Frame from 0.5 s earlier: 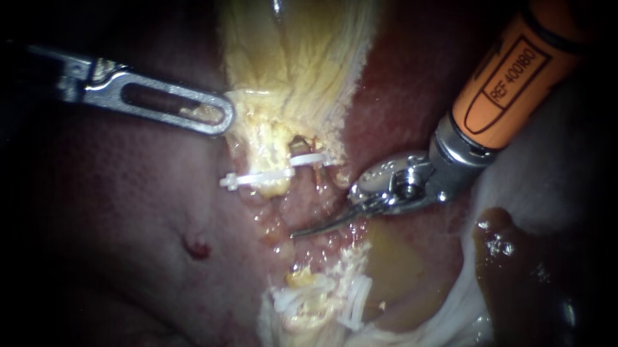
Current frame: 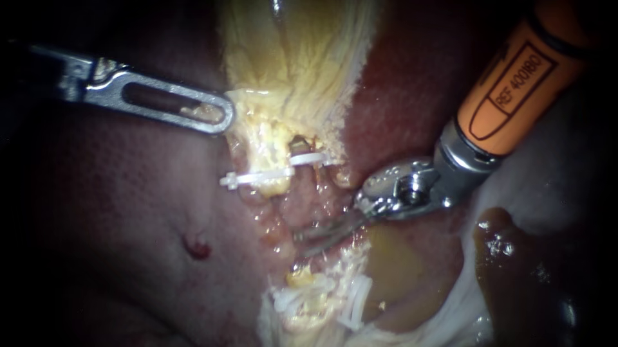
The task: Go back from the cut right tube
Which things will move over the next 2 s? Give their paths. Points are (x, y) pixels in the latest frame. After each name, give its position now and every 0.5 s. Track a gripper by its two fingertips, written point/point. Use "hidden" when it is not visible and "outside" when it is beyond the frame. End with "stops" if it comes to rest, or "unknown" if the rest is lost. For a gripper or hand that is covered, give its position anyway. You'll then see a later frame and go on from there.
yellow gallbladder with clipped tubes: (293, 85) (293, 85) (293, 85) (301, 89) (310, 93)
left gripper (fenestrated forceps): (232, 116)/(230, 120) (232, 115)/(230, 119) (231, 113)/(229, 117) (257, 133)/(255, 137) (288, 161)/(285, 166)
right gripper (curved scissors): (294, 238)/(300, 254) (292, 221)/(305, 257) (374, 183)/(379, 238) (390, 171)/(394, 227) (392, 172)/(396, 227)

